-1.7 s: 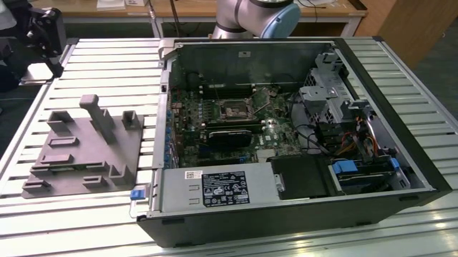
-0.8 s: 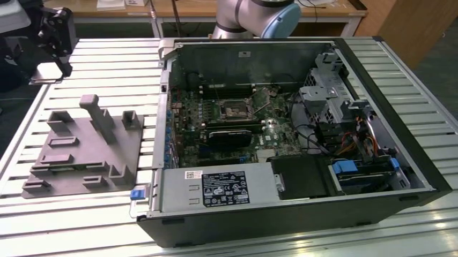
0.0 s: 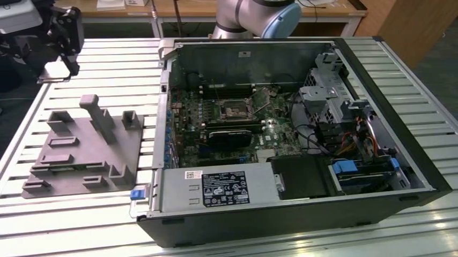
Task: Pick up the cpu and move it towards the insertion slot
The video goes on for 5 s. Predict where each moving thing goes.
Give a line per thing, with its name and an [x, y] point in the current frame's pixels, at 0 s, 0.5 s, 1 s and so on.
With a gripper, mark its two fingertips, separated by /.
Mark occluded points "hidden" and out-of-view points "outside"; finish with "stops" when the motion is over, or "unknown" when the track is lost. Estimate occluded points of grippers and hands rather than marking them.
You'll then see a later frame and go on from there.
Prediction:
silver square cpu: [55, 71] [61, 70] [68, 69] [75, 68] [84, 67] [93, 66] [101, 65] [109, 64] [118, 63] [126, 62] [135, 60]
gripper: [75, 72]/[45, 74] [79, 72]/[49, 73] [85, 71]/[56, 72] [93, 71]/[64, 72] [102, 70]/[73, 71] [111, 69]/[82, 70] [119, 67]/[91, 68] [127, 66]/[99, 67] [134, 65]/[107, 66] [142, 63]/[115, 64] [150, 62]/[124, 63]

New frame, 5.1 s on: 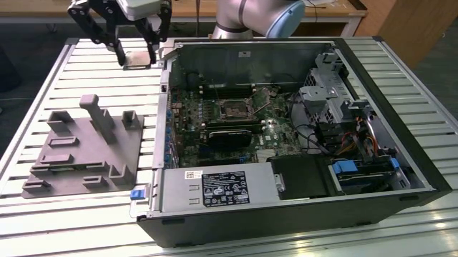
silver square cpu: [137, 59] [146, 58] [155, 56] [164, 55] [172, 54] [180, 52] [187, 50] [190, 49] [194, 49] [198, 48] [203, 47]
gripper: [152, 61]/[125, 62] [160, 60]/[134, 61] [169, 59]/[143, 60] [178, 57]/[152, 58] [186, 56]/[161, 57] [194, 54]/[169, 55] [200, 53]/[175, 54] [203, 52]/[179, 53] [207, 51]/[183, 52] [211, 50]/[187, 51] [215, 49]/[191, 50]

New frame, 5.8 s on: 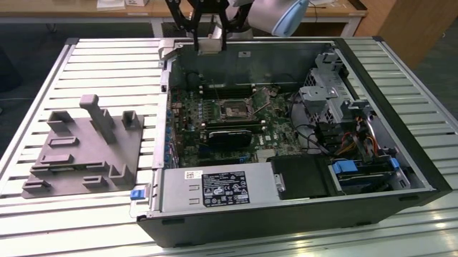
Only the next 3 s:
silver square cpu: [210, 46] [214, 46] [219, 45] [224, 44] [229, 44] [234, 44] [239, 44]
gripper: [222, 48]/[198, 49] [226, 48]/[203, 48] [231, 47]/[208, 47] [235, 47]/[212, 46] [240, 46]/[217, 46] [246, 47]/[223, 46] [251, 46]/[228, 46]

